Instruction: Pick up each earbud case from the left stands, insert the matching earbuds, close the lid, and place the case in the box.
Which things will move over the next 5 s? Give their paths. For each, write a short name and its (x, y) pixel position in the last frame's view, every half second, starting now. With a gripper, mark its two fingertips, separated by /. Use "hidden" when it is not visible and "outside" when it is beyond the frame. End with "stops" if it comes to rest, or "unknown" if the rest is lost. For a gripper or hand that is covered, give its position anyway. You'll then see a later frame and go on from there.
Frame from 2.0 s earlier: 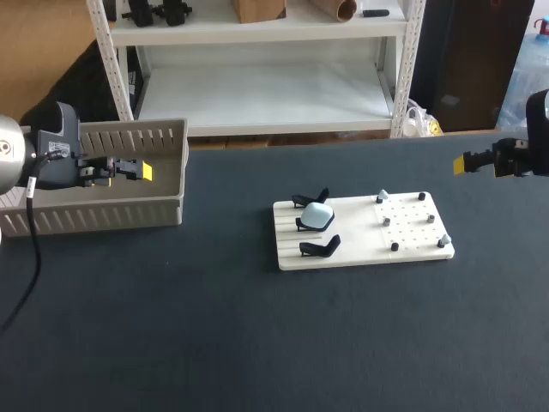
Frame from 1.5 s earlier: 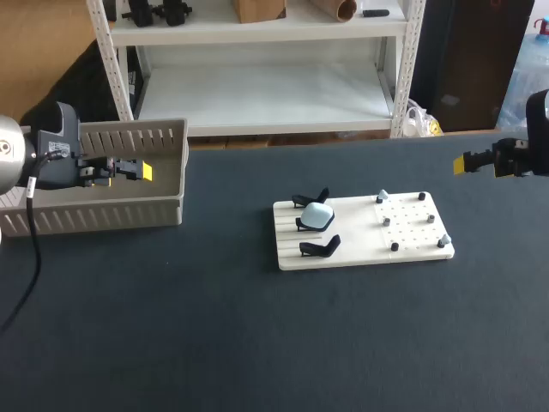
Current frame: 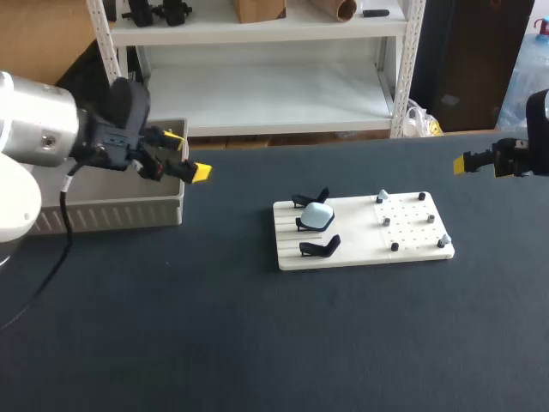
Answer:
light blue earbud case: (317, 215) (317, 215) (317, 215) (317, 215) (317, 215) (317, 215) (317, 215) (317, 215) (317, 215) (316, 214) (315, 204)
robot's left gripper: (182, 145)/(207, 171) (227, 154)/(234, 189) (257, 171)/(262, 204) (275, 187)/(279, 221) (285, 200)/(287, 226) (295, 203)/(296, 227) (304, 208)/(305, 228) (309, 209)/(310, 226) (311, 210)/(312, 225) (313, 212)/(315, 225) (311, 204)/(311, 212)

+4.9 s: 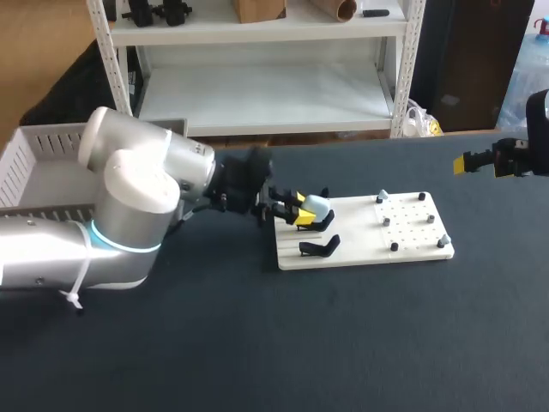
light blue earbud case: (315, 209) (314, 185) (312, 177) (313, 177) (319, 186) (319, 189) stops
robot's left gripper: (312, 210)/(313, 218) (311, 177)/(311, 187) (310, 175)/(311, 185) (311, 175)/(312, 186) (319, 185)/(320, 195) (319, 188)/(320, 198) stops
robot's right gripper: (458, 169)/(496, 172) (458, 169)/(496, 172) (458, 169)/(496, 172) (458, 169)/(496, 172) (444, 173)/(480, 170) (416, 187)/(452, 174) (397, 208)/(433, 192) (357, 214)/(393, 197) (331, 209)/(368, 195) (325, 202)/(363, 191) (323, 200)/(361, 190)

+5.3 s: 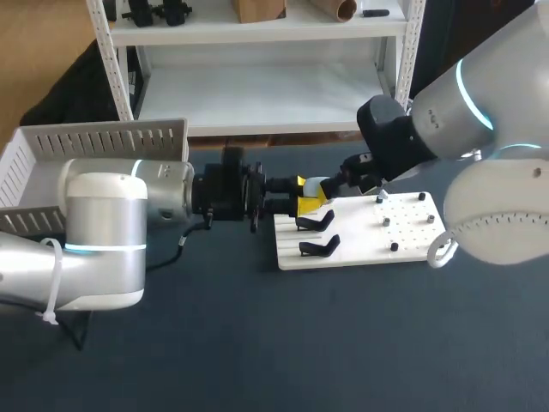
robot's right gripper: (323, 198)/(361, 189) (324, 195)/(362, 186) (329, 177)/(368, 167) (407, 193)/(449, 175) (428, 229)/(473, 208) (437, 242)/(463, 231) (437, 245)/(460, 237) (439, 245)/(458, 239) (442, 246)/(457, 241) (444, 245)/(453, 243) (442, 236)/(450, 232)

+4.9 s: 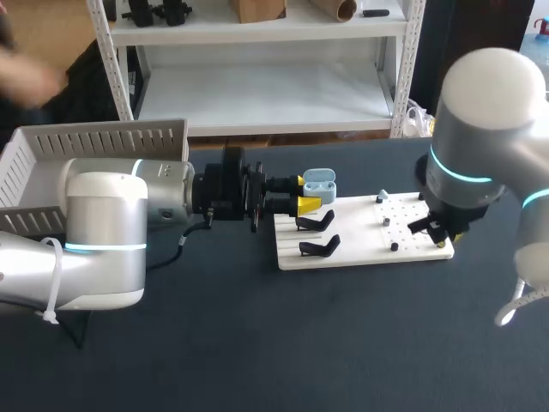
light blue earbud case: (319, 187) (319, 187) (319, 187) (320, 188) (319, 196) (320, 202) (323, 203) (325, 204) stops
light blue earbud: (447, 239) (423, 217) (399, 195) (387, 189) (374, 192) (364, 190) (357, 188) (350, 187) (346, 186) (341, 189) (335, 192)
robot's left gripper: (319, 190)/(320, 200) (319, 190)/(320, 200) (319, 190)/(320, 200) (319, 190)/(320, 200) (321, 201)/(321, 211) (319, 204)/(319, 215) (319, 204)/(319, 215) (325, 207)/(325, 217) stops
robot's right gripper: (443, 240)/(451, 237) (432, 217)/(440, 213) (388, 192)/(397, 187) (384, 191)/(393, 186) (372, 197)/(382, 195) (362, 191)/(373, 190) (353, 189)/(364, 189) (346, 190)/(357, 191) (345, 191)/(355, 192) (341, 194)/(351, 195) (336, 195)/(346, 196)

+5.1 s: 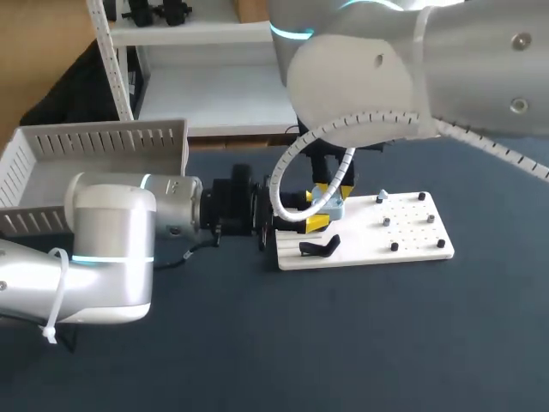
light blue earbud: (334, 192) (332, 195) (333, 197) (334, 198) (334, 201) stops
robot's right gripper: (335, 195)/(345, 196) (334, 197)/(344, 198) (334, 197)/(344, 198) (336, 199)/(346, 200) (334, 202)/(346, 203) (322, 190)/(345, 192) (358, 162)/(382, 164) (389, 158)/(412, 163) (380, 175)/(401, 180) (382, 191)/(402, 197) (379, 197)/(396, 201)

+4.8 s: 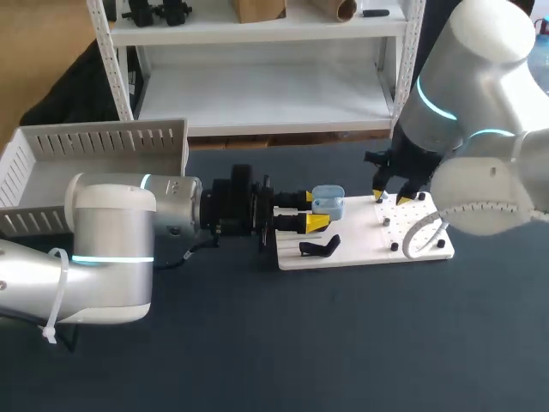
light blue earbud: (383, 195) (383, 195) (383, 195) (383, 195) (383, 196) (386, 180) (388, 165) (386, 152) (366, 151) (347, 154) (329, 169)
robot's right gripper: (381, 197)/(398, 201) (378, 194)/(395, 199) (380, 194)/(393, 199) (380, 196)/(392, 200) (382, 198)/(390, 201) (385, 189)/(393, 192) (398, 168)/(407, 170) (380, 151)/(390, 151) (361, 152)/(372, 151) (338, 156)/(348, 154) (326, 173)/(337, 172)

